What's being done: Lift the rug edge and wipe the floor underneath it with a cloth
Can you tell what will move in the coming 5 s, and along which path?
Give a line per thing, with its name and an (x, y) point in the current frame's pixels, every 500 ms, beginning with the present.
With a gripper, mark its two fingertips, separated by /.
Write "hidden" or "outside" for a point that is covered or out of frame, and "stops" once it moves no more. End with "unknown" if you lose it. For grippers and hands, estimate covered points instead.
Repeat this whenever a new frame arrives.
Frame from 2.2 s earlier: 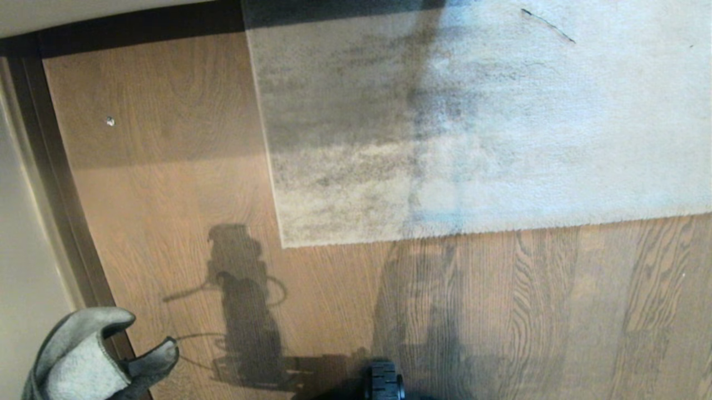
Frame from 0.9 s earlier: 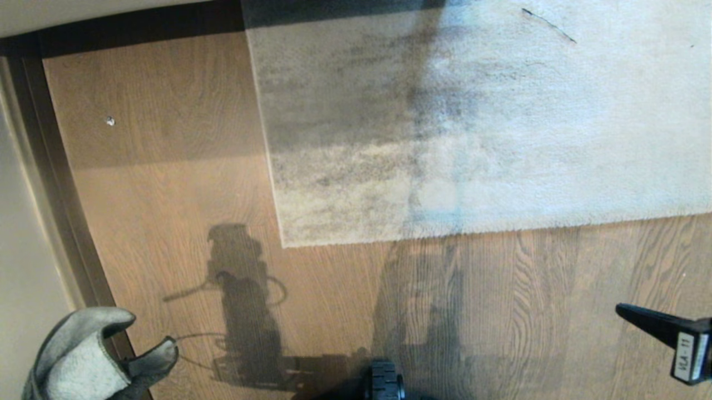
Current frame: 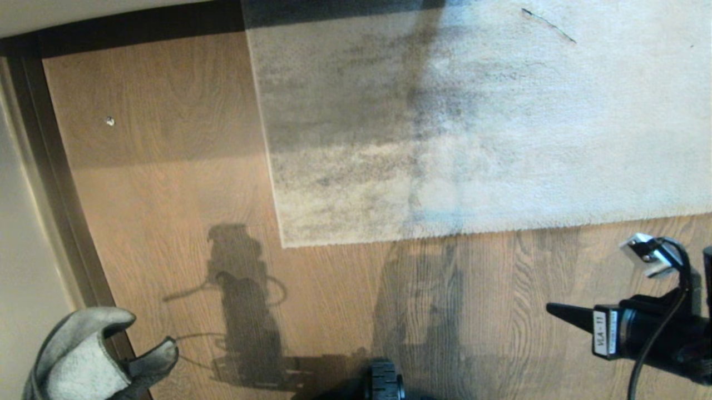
robot's right gripper: (528, 306)/(529, 306) (456, 302)/(457, 302) (421, 314)/(428, 317) (400, 292)/(429, 308) (380, 262)/(411, 285) (359, 253)/(390, 277) (346, 252)/(379, 274) (343, 235)/(376, 255) (335, 216)/(367, 237) (334, 205)/(366, 226) (330, 181)/(365, 204)

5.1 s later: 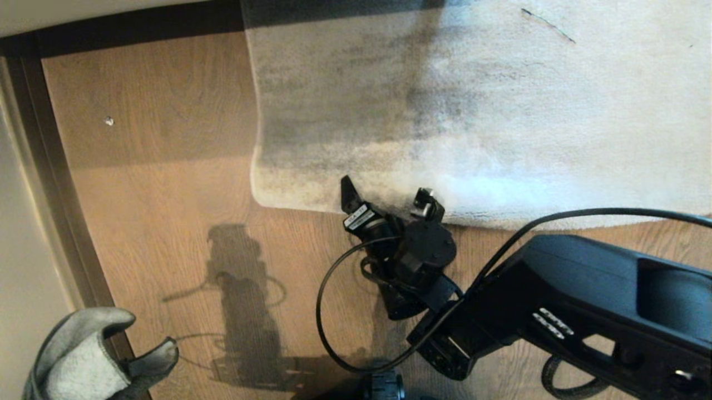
robot's right gripper: (328, 177)/(364, 200) (314, 198)/(360, 209) (333, 203)/(381, 206) (354, 201)/(400, 205) (360, 201)/(404, 209) (349, 194)/(390, 210) (333, 166)/(378, 180) (344, 194)/(391, 196) (383, 202)/(427, 204) (414, 185)/(457, 191) (405, 153)/(445, 169)

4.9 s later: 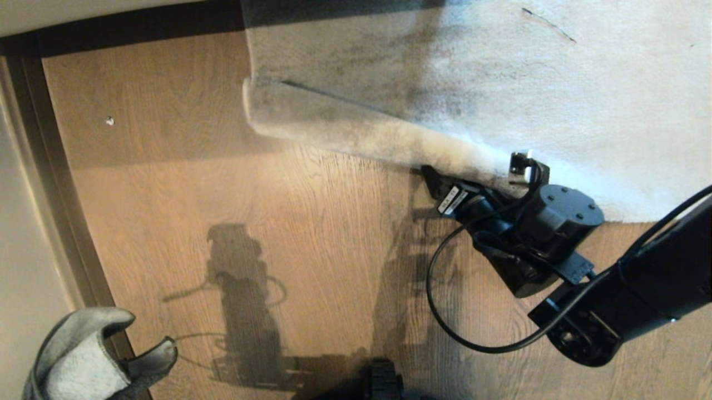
grey and blue rug: (489, 103) (489, 98) (487, 104) (484, 107) (481, 112) stops
robot's right gripper: (412, 162)/(454, 175) (359, 133)/(401, 156) (319, 154)/(365, 171) (323, 168)/(367, 182) (315, 207)/(360, 216) (299, 260)/(346, 262) (314, 277)/(359, 280) (334, 245)/(374, 255) (324, 225)/(361, 238) (326, 231)/(359, 247) (334, 218)/(366, 237)

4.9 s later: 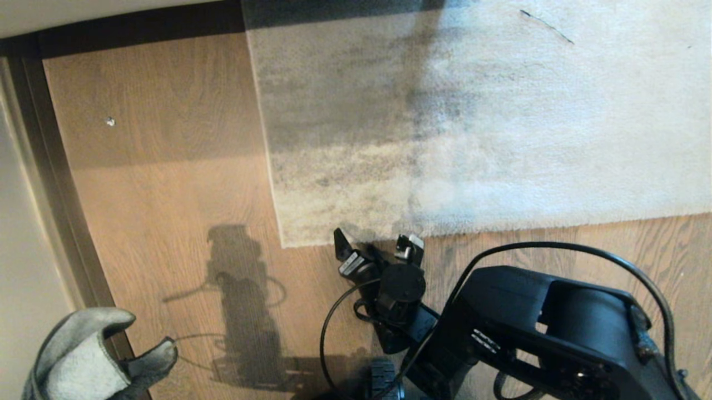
grey and blue rug: (481, 116) (481, 114) (484, 110) (488, 107) (490, 105) (490, 105) (489, 104) (489, 103) (488, 102) (494, 101) (495, 102)
robot's right gripper: (332, 224)/(364, 242) (334, 206)/(367, 224) (336, 178)/(372, 197) (339, 166)/(379, 183) (353, 149)/(394, 160) (378, 160)/(417, 160) (400, 183)/(440, 179) (429, 179)/(467, 175) (440, 177)/(479, 174) (429, 155)/(461, 163) (421, 149)/(450, 172)

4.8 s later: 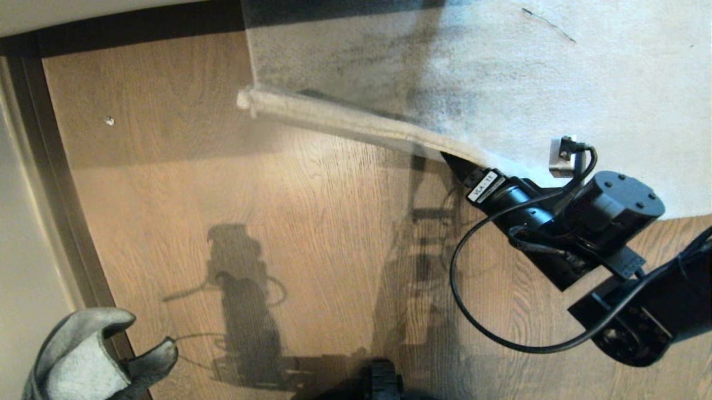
grey and blue rug: (496, 101) (493, 102) (492, 103) (492, 104) (492, 104) (490, 105) (487, 107) (481, 111) stops
robot's right gripper: (429, 148)/(458, 167) (401, 150)/(430, 174) (367, 151)/(397, 176) (360, 156)/(391, 180) (344, 155)/(377, 179) (334, 161)/(368, 184) (315, 162)/(352, 185) (307, 155)/(346, 181) (306, 182)/(343, 207) (321, 179)/(354, 203) (341, 170)/(364, 190)

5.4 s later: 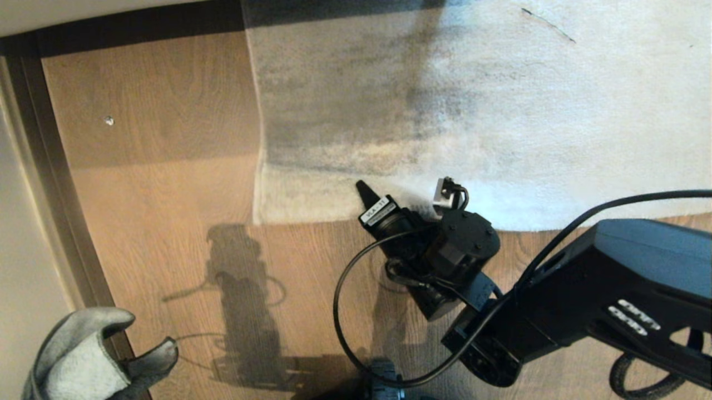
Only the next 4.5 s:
grey and blue rug: (478, 114) (481, 113) (491, 109) (501, 106) (508, 102) (516, 98) stops
robot's right gripper: (345, 181)/(352, 188) (356, 172)/(359, 176) (404, 165)/(405, 170) (447, 137)/(446, 144) (471, 105)/(467, 113) (481, 97)/(476, 105) (482, 96)/(478, 104) (482, 93)/(478, 102) (481, 95)/(477, 104) (477, 100)/(473, 108)

